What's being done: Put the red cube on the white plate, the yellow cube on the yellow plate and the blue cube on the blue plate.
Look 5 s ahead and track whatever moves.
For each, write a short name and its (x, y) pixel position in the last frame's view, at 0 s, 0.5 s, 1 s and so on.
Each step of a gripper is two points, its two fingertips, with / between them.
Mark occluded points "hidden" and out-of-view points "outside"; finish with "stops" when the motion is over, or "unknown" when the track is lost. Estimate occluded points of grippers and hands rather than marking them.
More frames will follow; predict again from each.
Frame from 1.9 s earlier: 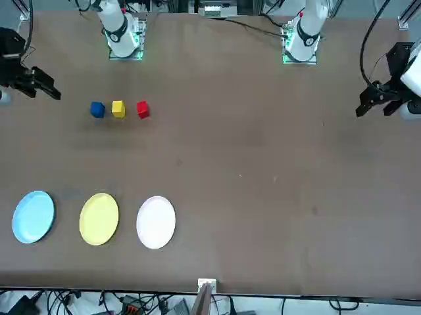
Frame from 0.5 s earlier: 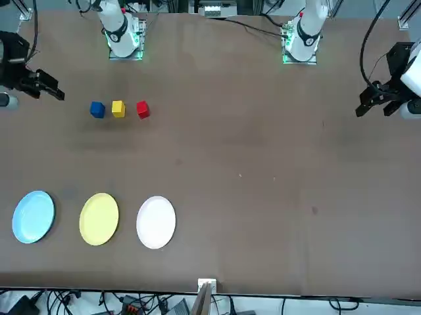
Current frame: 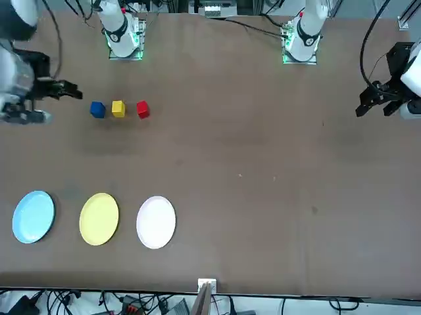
red cube: (143, 110) (143, 110) (143, 110) (143, 110) (143, 110) (143, 110) (143, 110) (143, 115) (138, 129) (140, 152) (149, 190)
left gripper: (82, 97)/(59, 98) (120, 104)/(103, 106) (133, 103)/(117, 105) (145, 102)/(132, 105) (148, 104)/(134, 107) (151, 107)/(137, 110) (151, 108)/(137, 111) (150, 112)/(136, 115) (147, 126)/(132, 128) (150, 149)/(133, 151) (159, 186)/(142, 189)

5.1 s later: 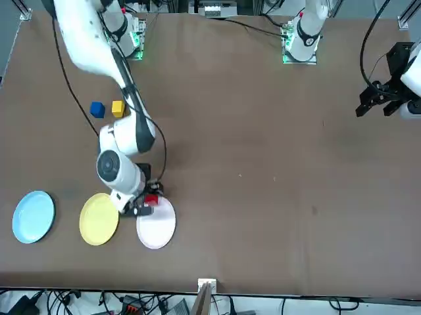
red cube: (151, 199) (152, 220) stops
left gripper: (162, 196)/(144, 198) (162, 216)/(144, 218) (161, 218)/(144, 219) (163, 219)/(143, 220) (153, 210)/(131, 211) (131, 191)/(109, 193) (96, 153)/(80, 150) (81, 143)/(66, 139) (70, 149)/(55, 143) (75, 143)/(64, 142) (92, 130)/(85, 131)

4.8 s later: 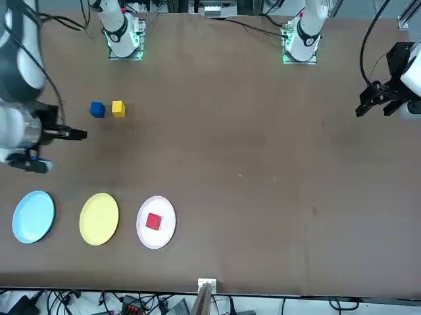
yellow cube: (118, 109) (118, 109) (118, 109) (118, 109) (118, 109) (118, 109) (118, 109) (117, 111) (113, 114) (95, 133) (88, 157)
left gripper: (86, 135)/(79, 138) (98, 125)/(92, 124) (110, 116)/(102, 116) (120, 111)/(110, 112) (126, 108)/(114, 110) (126, 108)/(114, 111) (126, 109)/(114, 111) (124, 110)/(113, 113) (121, 114)/(109, 116) (105, 134)/(93, 135) (98, 158)/(86, 159)

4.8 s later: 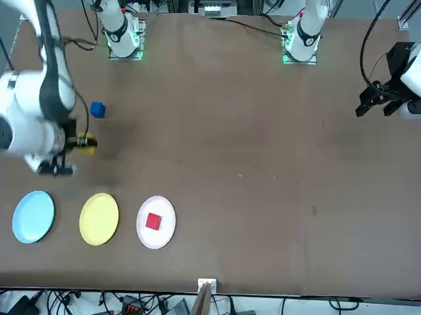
yellow cube: (86, 143) (90, 172) (94, 200) (96, 215) stops
left gripper: (97, 144)/(84, 145) (100, 172)/(87, 173) (104, 200)/(91, 201) (106, 214)/(93, 215) (108, 215)/(93, 214) (106, 218)/(91, 217) (87, 196)/(72, 193) (68, 167)/(50, 164) (51, 132)/(26, 129) (69, 112)/(51, 109) (81, 103)/(68, 100)

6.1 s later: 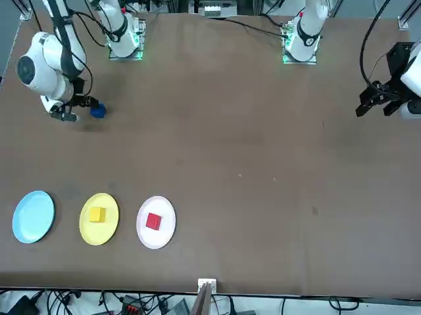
blue cube: (97, 110) (97, 110) (97, 110) (97, 110) (95, 109) (85, 111) (53, 135) (32, 174) (27, 205) (30, 209) (33, 209)
left gripper: (99, 106)/(87, 106) (103, 108)/(91, 108) (104, 109)/(93, 109) (106, 110)/(93, 110) (103, 110)/(91, 110) (93, 111)/(80, 111) (63, 135)/(48, 133) (43, 174)/(27, 172) (37, 205)/(21, 202) (41, 209)/(24, 205) (44, 209)/(27, 205)

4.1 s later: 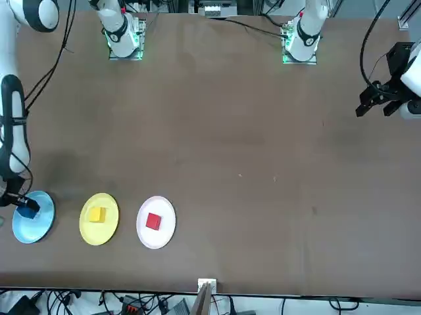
left gripper: (39, 209)/(22, 205) (42, 209)/(25, 205) (44, 209)/(27, 205) (44, 208)/(26, 205) (36, 206)/(19, 202) (21, 201)/(9, 196) (37, 162)/(25, 159) (52, 129)/(32, 125) (63, 108)/(39, 103) (73, 95)/(47, 93) (78, 102)/(51, 100)

